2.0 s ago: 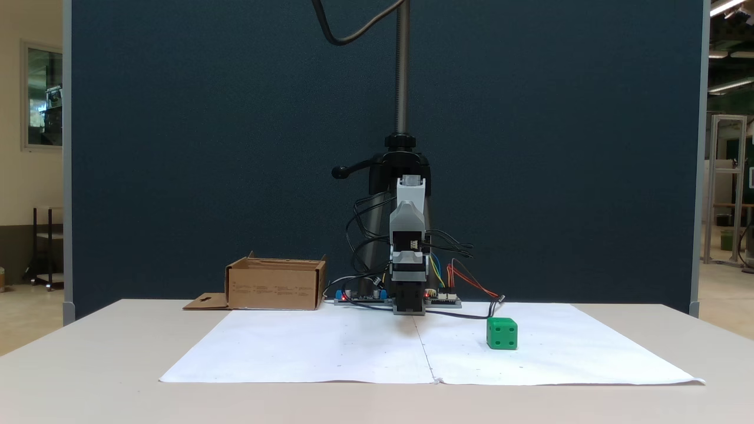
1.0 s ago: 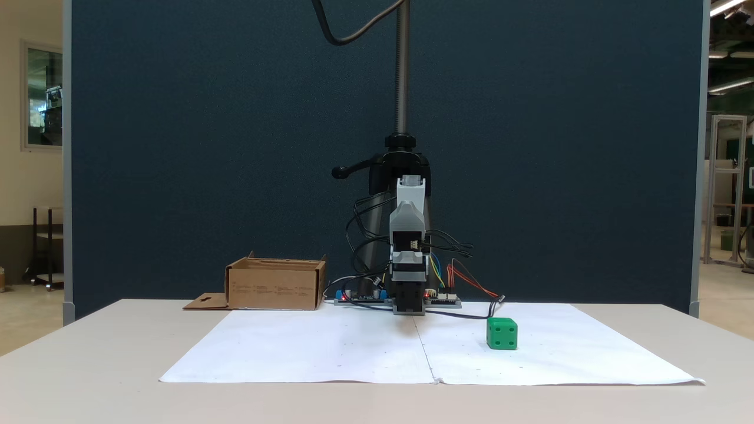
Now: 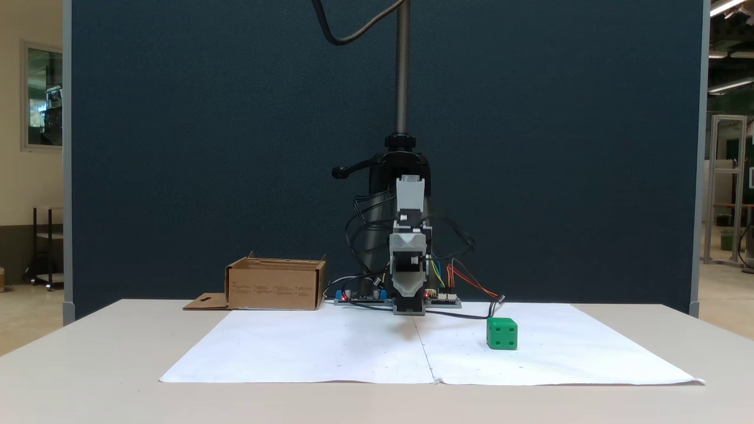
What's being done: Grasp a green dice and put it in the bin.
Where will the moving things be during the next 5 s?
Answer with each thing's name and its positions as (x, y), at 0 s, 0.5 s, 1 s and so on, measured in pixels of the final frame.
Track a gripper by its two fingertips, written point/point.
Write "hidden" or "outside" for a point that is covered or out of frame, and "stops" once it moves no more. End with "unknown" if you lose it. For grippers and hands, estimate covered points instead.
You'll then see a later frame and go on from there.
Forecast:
gripper: (413, 208)/(415, 247) (426, 211)/(431, 245) (458, 226)/(461, 246) (471, 233)/(475, 247) (499, 224)/(501, 238) (525, 268)/(521, 273) (522, 269)/(520, 276) (526, 280)/(523, 285) (525, 294)/(522, 298) (536, 293)/(530, 297) (537, 308)/(531, 310)

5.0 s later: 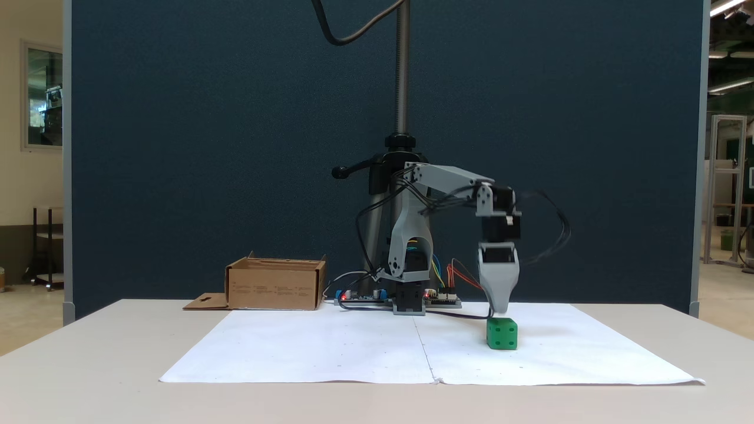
green dice: (502, 333) (502, 333) (502, 333) (502, 333) (501, 333) (499, 331) (422, 286) (319, 237) (276, 227) (278, 235) hidden
gripper: (537, 308)/(531, 310) (532, 327)/(527, 327) (536, 346)/(530, 343) (537, 349)/(531, 345) (534, 350)/(529, 347) (533, 350)/(530, 348) (447, 290)/(457, 297) (272, 212)/(284, 228) (241, 201)/(251, 214) (245, 220)/(256, 230) (235, 224)/(260, 242)

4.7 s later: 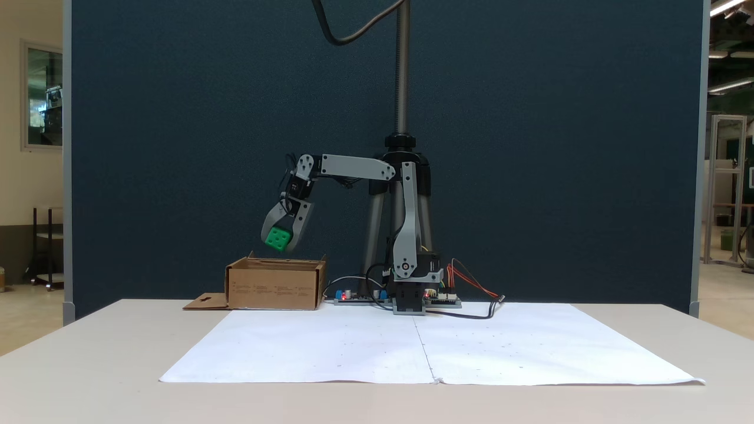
gripper: (245, 224)/(257, 234) (235, 224)/(260, 242) (219, 184)/(244, 210) (308, 123)/(317, 168) (421, 197)/(420, 237) (425, 181)/(425, 223) (420, 193)/(420, 232) (419, 183)/(419, 218) (418, 168)/(419, 198) stops

